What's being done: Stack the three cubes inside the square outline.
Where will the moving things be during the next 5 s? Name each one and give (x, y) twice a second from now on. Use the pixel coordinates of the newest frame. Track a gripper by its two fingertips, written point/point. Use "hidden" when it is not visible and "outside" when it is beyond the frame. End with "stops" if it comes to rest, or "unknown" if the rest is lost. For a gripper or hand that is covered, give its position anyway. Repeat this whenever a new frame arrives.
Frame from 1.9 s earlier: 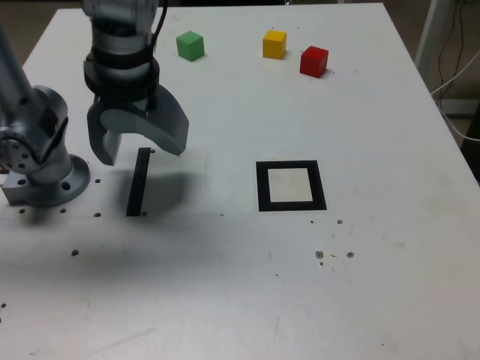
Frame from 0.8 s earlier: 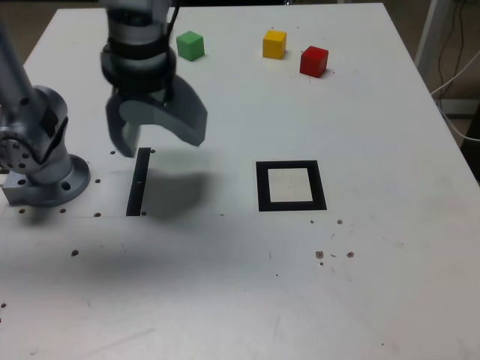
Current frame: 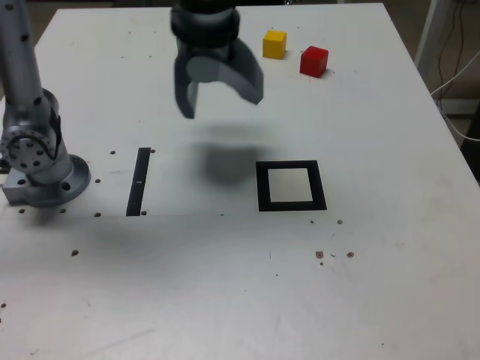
gripper: (259, 115)/(196, 107) (289, 86)/(230, 79) (318, 70)/(264, 61) (340, 64)/(290, 54) (350, 54)/(300, 46) (346, 68)/(301, 49) (343, 73)/(300, 54) (333, 76)/(304, 64) (323, 72)/(304, 63) stops

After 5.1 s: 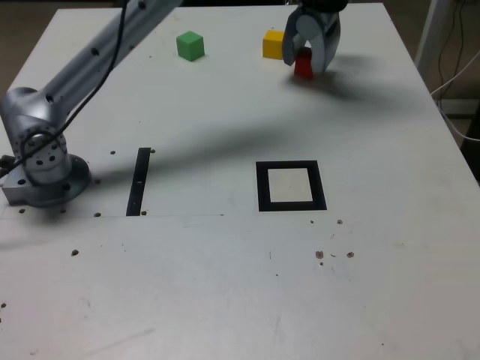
red cube: (307, 64) (295, 73) (282, 83) (277, 108) (277, 142) (283, 169) (288, 175) stops
gripper: (322, 71)/(303, 62) (314, 66)/(292, 58) (295, 85)/(271, 79) (288, 120)/(262, 117) (290, 151)/(264, 148) (297, 182)/(270, 178) (311, 182)/(277, 179) (333, 184)/(270, 176) (312, 154)/(249, 148) (303, 118)/(244, 111) (296, 82)/(241, 73)

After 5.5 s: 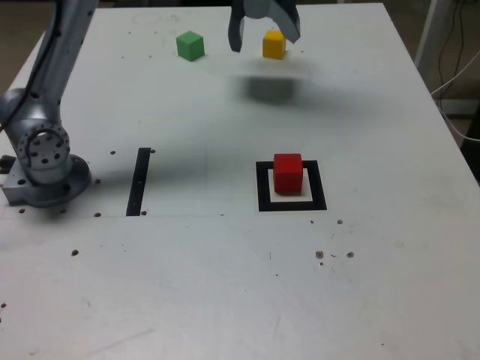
yellow cube: (275, 44) (275, 44) (275, 44) (275, 44) (275, 44) (275, 44) (275, 45) (271, 44) (272, 33) (269, 43) (266, 61)
gripper: (294, 54)/(243, 42) (301, 45)/(253, 33) (310, 46)/(264, 34) (304, 49)/(260, 33) (305, 54)/(264, 40) (293, 56)/(267, 47) (284, 53)/(268, 48) (283, 51)/(267, 46) (284, 42)/(267, 37) (281, 48)/(261, 43) (278, 71)/(257, 67)

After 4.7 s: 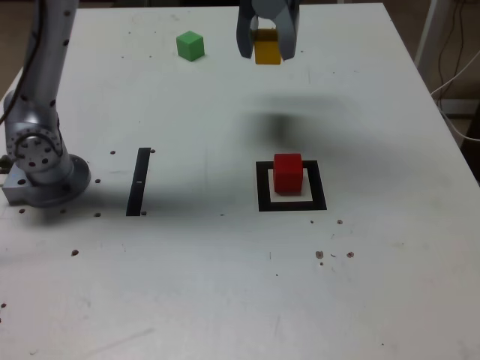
yellow cube: (268, 47) (266, 71) (267, 102) (279, 129) (287, 142) (290, 146) (291, 149) (291, 151) stops
gripper: (281, 57)/(260, 53) (280, 80)/(258, 77) (280, 114)/(256, 111) (290, 144)/(266, 140) (297, 155)/(274, 152) (326, 161)/(276, 154) (341, 163)/(274, 152) (324, 136)/(255, 126) (281, 104)/(216, 95) (247, 81)/(189, 73) (228, 62)/(176, 56)

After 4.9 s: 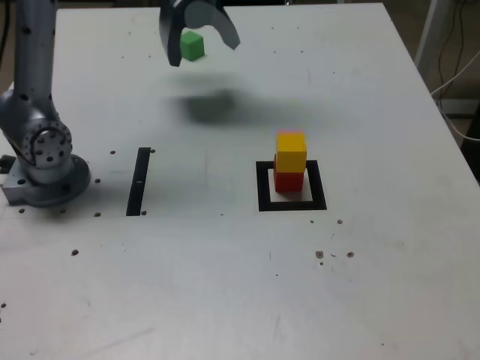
green cube: (191, 46) (191, 46) (191, 46) (191, 46) (191, 46) (191, 46) (191, 46) (191, 46) (191, 48) (200, 45) (216, 41)
gripper: (229, 64)/(176, 58) (219, 47)/(171, 43) (212, 37)/(168, 35) (213, 37)/(171, 36) (211, 43)/(173, 44) (210, 52)/(175, 52) (207, 55)/(179, 55) (191, 56)/(181, 56) (193, 56)/(183, 56) (200, 49)/(188, 49) (220, 48)/(205, 47)

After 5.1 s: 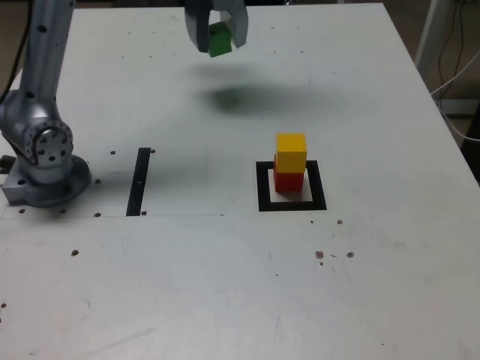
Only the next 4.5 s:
green cube: (219, 40) (235, 49) (254, 62) (270, 83) (280, 105) (287, 121) (290, 129) stops
gripper: (223, 50)/(209, 49) (239, 61)/(223, 59) (261, 72)/(243, 69) (277, 100)/(259, 95) (286, 123)/(268, 117) (294, 140)/(275, 134) (322, 152)/(273, 136) (333, 156)/(266, 132) (335, 135)/(265, 115) (293, 100)/(218, 84)

